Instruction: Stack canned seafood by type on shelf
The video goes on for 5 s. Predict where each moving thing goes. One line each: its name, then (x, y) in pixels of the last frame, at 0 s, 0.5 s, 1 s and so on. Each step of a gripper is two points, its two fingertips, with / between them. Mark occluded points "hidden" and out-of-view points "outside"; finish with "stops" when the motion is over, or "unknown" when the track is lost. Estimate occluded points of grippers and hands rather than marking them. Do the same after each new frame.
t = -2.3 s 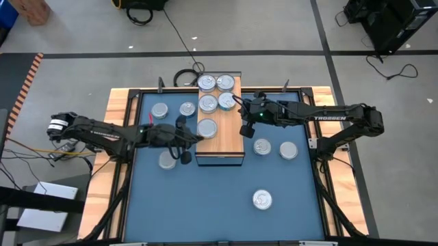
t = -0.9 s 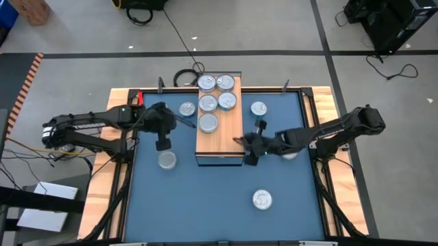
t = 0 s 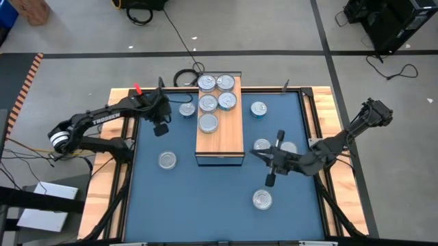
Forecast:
silver seafood can: hidden hidden hidden hidden hidden (152, 145) (149, 155) (151, 169) (164, 189) (181, 195) (188, 192)
robot's left gripper: (164, 118)/(164, 118) (161, 111)/(161, 111) (157, 122)/(157, 122) (163, 135)/(163, 135) (155, 138)/(155, 138) (154, 147)/(154, 147) (147, 157)/(147, 157) (146, 169)/(146, 169) (163, 194)/(163, 194) (177, 198)/(177, 198) (195, 191)/(195, 191)
robot's right gripper: (249, 151)/(249, 151) (249, 150)/(249, 150) (249, 150)/(249, 150) (249, 150)/(249, 150) (249, 150)/(249, 150) (249, 150)/(249, 150) (249, 150)/(249, 150) (249, 150)/(249, 150) (246, 160)/(246, 160) (236, 174)/(236, 174) (231, 177)/(231, 177)

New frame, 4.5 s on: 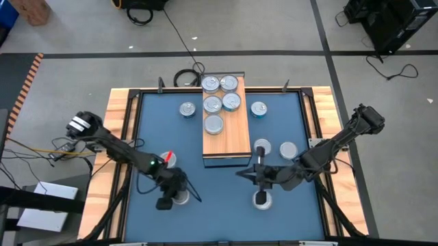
silver seafood can: (181, 195) (188, 192) (195, 189) (200, 186) (201, 183) (202, 182) (202, 182) (203, 181) (203, 180) (206, 184) (210, 186)
robot's left gripper: (177, 198)/(177, 198) (195, 191)/(195, 191) (193, 196)/(192, 198) (194, 194)/(192, 196) (196, 190)/(195, 192) (196, 191)/(196, 191) (199, 191)/(199, 191) (197, 186)/(195, 190) (199, 187)/(199, 187) (203, 194)/(203, 194) (207, 193)/(207, 193)
robot's right gripper: (236, 174)/(236, 174) (231, 177)/(231, 177) (232, 177)/(232, 177) (232, 177)/(232, 177) (232, 177)/(232, 177) (230, 180)/(230, 178) (227, 191)/(226, 183) (226, 192)/(225, 183) (225, 193)/(224, 184) (224, 196)/(223, 184) (222, 200)/(219, 187)

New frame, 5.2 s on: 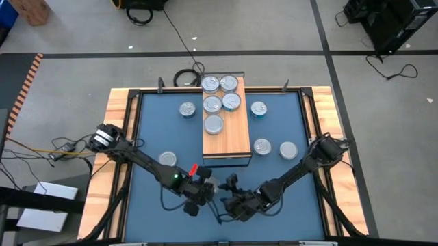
silver seafood can: (211, 185) (214, 187) (211, 183) (207, 177) (207, 176) (207, 176) (207, 176) (208, 181) (209, 187) stops
robot's left gripper: (209, 193)/(209, 193) (213, 193)/(213, 193) (214, 193)/(214, 193) (215, 192)/(214, 193) (205, 182)/(203, 186) (202, 182)/(200, 186) (202, 182)/(200, 185) (203, 189)/(203, 189) (206, 194)/(206, 194) (206, 194)/(206, 194) (207, 189)/(205, 193)
robot's right gripper: (221, 199)/(218, 186) (217, 193)/(215, 182) (217, 191)/(215, 184) stops

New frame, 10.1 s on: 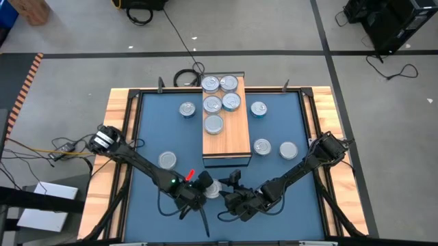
silver seafood can: (213, 189) (214, 186) (216, 184) (219, 180) (218, 179) (216, 178) (213, 177) stops
robot's left gripper: (206, 190)/(203, 193) (206, 191)/(206, 191) (216, 188)/(216, 188) (221, 184)/(221, 184) (225, 185)/(225, 185) (217, 186)/(216, 188) (210, 188)/(209, 192) (209, 195)/(209, 195) (210, 198)/(210, 198) (206, 191)/(206, 192) (208, 182)/(206, 187)
robot's right gripper: (219, 191)/(219, 180) (220, 192)/(219, 181) (224, 191)/(223, 179) (222, 188)/(222, 175) (220, 185)/(220, 177) stops

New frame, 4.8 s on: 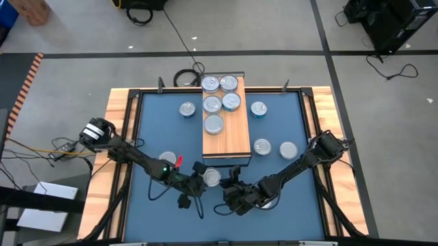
silver seafood can: (212, 177) (212, 177) (213, 179) (213, 179) (212, 179) (212, 178) (214, 178) (216, 178) (219, 178) (223, 180) (226, 184)
robot's left gripper: (208, 186)/(206, 189) (207, 181)/(206, 184) (212, 187)/(212, 187) (217, 185)/(217, 185) (220, 183)/(220, 183) (210, 186)/(210, 188) (211, 182)/(211, 184) (216, 185)/(216, 185) (221, 183)/(221, 183) (225, 184)/(225, 184) (223, 188)/(223, 189)
robot's right gripper: (220, 184)/(220, 180) (220, 184)/(220, 180) (221, 186)/(220, 181) (221, 193)/(221, 180) (218, 187)/(219, 174) (221, 192)/(221, 179) (222, 191)/(222, 179) (222, 192)/(222, 180) (226, 188)/(225, 176) stops

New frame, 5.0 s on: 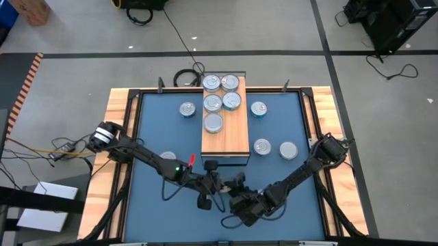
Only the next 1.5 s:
silver seafood can: (226, 184) (227, 166) (227, 149) (228, 138)
robot's left gripper: (223, 188)/(223, 189) (212, 194)/(211, 199) (203, 193)/(202, 197) (203, 192)/(202, 196)
robot's right gripper: (225, 188)/(225, 183) (224, 190)/(224, 184) (227, 169)/(228, 163) (230, 135)/(230, 130)

